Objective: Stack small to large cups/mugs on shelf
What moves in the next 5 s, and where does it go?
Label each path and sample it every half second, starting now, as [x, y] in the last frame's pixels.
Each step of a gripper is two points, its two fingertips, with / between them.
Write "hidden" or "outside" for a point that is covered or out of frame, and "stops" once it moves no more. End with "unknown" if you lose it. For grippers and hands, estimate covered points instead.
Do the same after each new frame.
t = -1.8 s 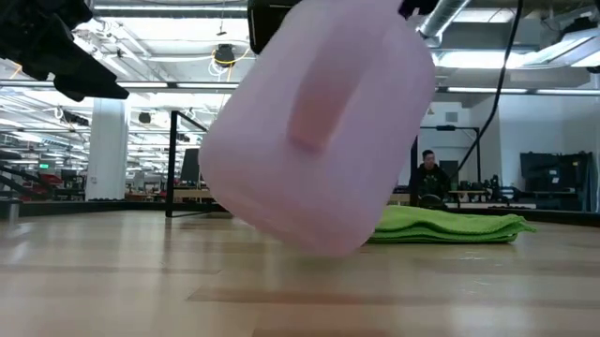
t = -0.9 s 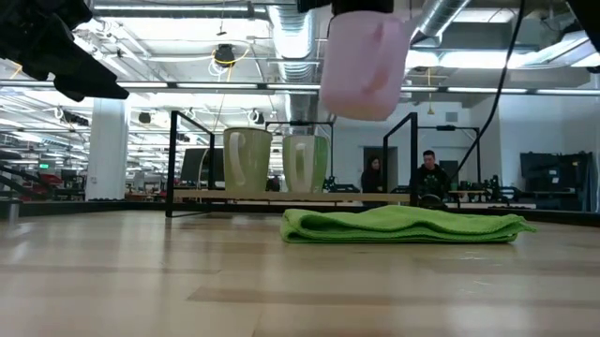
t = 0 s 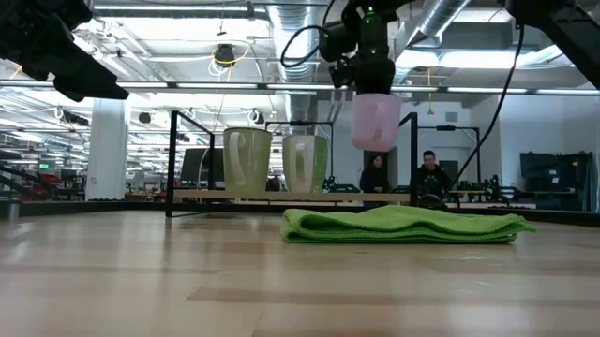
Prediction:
pink mug: [376, 123] [367, 125] [362, 129] [364, 153] [362, 164] stops
robot's right gripper: [374, 128]/[374, 128] [364, 130]/[364, 130] [360, 134]/[360, 134] [362, 155]/[362, 155] [358, 167]/[358, 167] stops

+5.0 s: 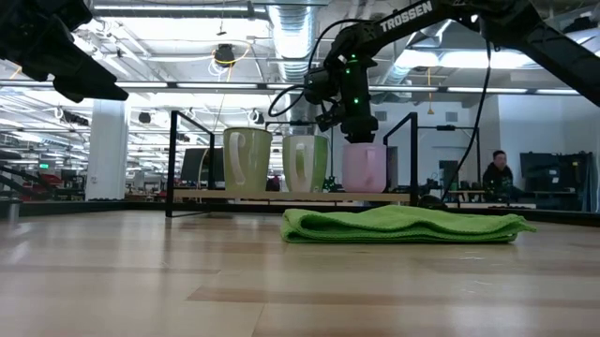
robot's left gripper: [128, 97]/[117, 83] [128, 97]/[117, 83] [128, 97]/[117, 83] [128, 98]/[117, 84] [136, 88]/[132, 77] [149, 42]/[143, 30] [147, 48]/[149, 43] [135, 65]/[148, 66] [103, 73]/[127, 76] [144, 100]/[161, 100] [127, 114]/[147, 115]
robot's right gripper: [361, 170]/[360, 169] [368, 168]/[367, 167] [365, 161]/[365, 160] [354, 125]/[354, 125] [352, 45]/[353, 50] [374, 4]/[373, 11] [402, 32]/[401, 37] [416, 61]/[417, 66] [429, 76]/[430, 81] [432, 77]/[433, 83] [434, 86]/[434, 91]

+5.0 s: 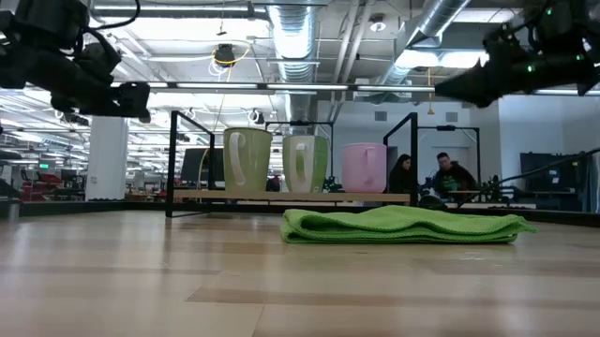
robot's left gripper: [127, 114]/[147, 115] [123, 115]/[144, 116] [108, 112]/[129, 112] [108, 119]/[129, 119] [106, 122]/[127, 122] [105, 126]/[127, 126] [122, 115]/[141, 114] [144, 106]/[157, 107] [148, 107]/[161, 108] stops
robot's right gripper: [434, 86]/[434, 91] [450, 96]/[451, 101] [464, 94]/[464, 100] [465, 106]/[466, 111] stops

